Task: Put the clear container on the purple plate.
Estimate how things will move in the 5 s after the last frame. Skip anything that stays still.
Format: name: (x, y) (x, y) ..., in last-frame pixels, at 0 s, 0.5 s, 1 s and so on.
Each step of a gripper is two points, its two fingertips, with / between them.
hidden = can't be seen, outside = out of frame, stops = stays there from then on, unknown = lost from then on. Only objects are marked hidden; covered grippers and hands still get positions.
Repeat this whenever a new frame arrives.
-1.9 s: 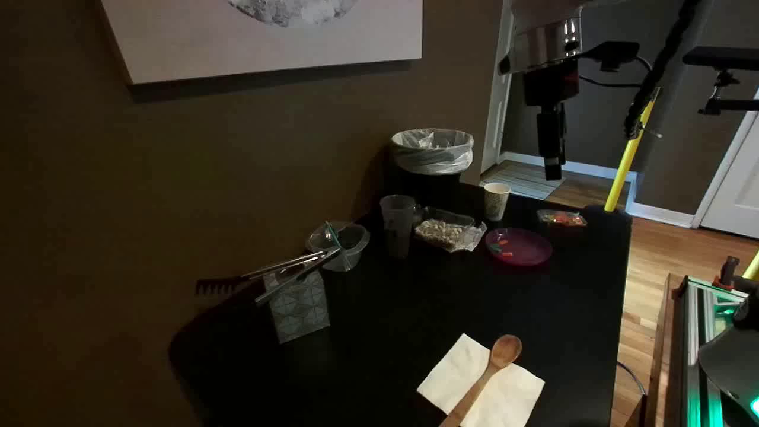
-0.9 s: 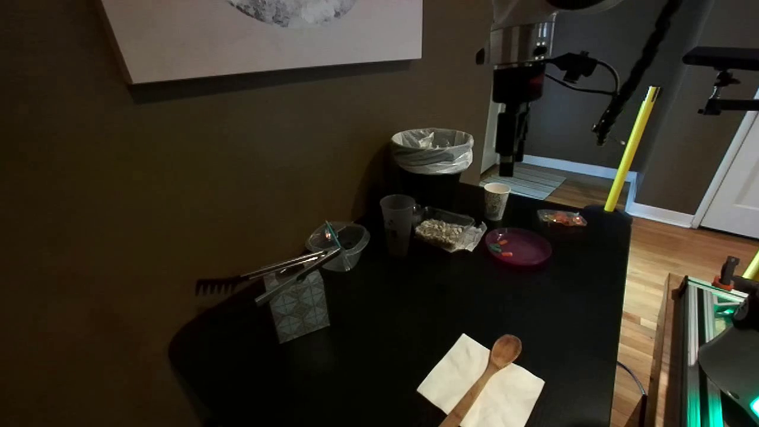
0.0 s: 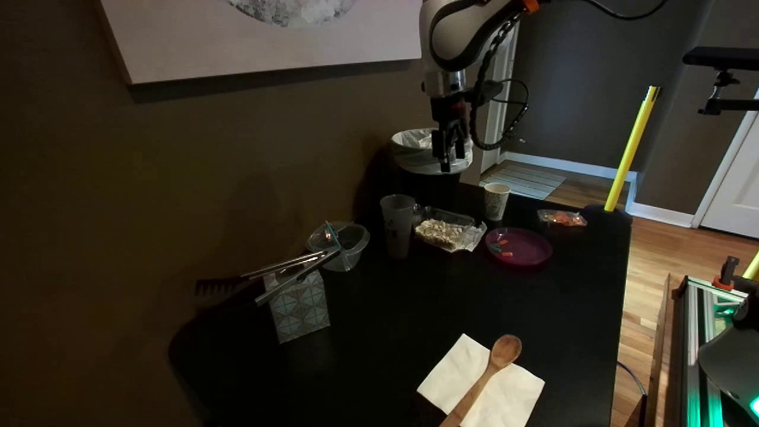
gripper: (460, 158)/(447, 171) (455, 163)/(440, 173) (460, 179)/(443, 186) (462, 186)/(445, 194) (448, 196)/(433, 206) (447, 214)/(433, 224) (443, 228)/(432, 237) (437, 233)/(430, 239) (434, 234)/(429, 238) (431, 235)/(430, 236) (429, 227)/(428, 228)

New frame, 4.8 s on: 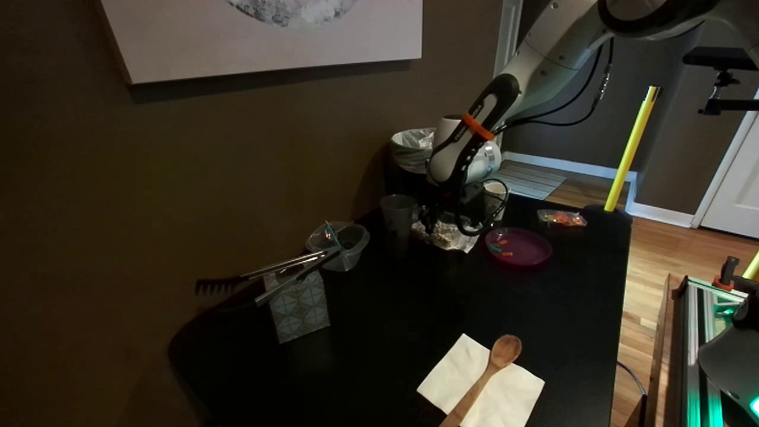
clear rectangular container of cereal: (440, 229) (439, 223) (446, 214) (455, 204) (469, 204) (484, 205) (499, 207) (511, 212) (524, 217) (528, 227) (522, 232)
gripper: (429, 232)/(428, 233) (432, 218)/(431, 219) (436, 211)/(435, 212) (449, 201)/(448, 202) (472, 194)/(471, 196) (490, 202)/(490, 203) (492, 203)/(491, 204) (504, 204)/(504, 205) (518, 211)/(518, 213) (524, 224)/(523, 225) (516, 227)/(515, 228)

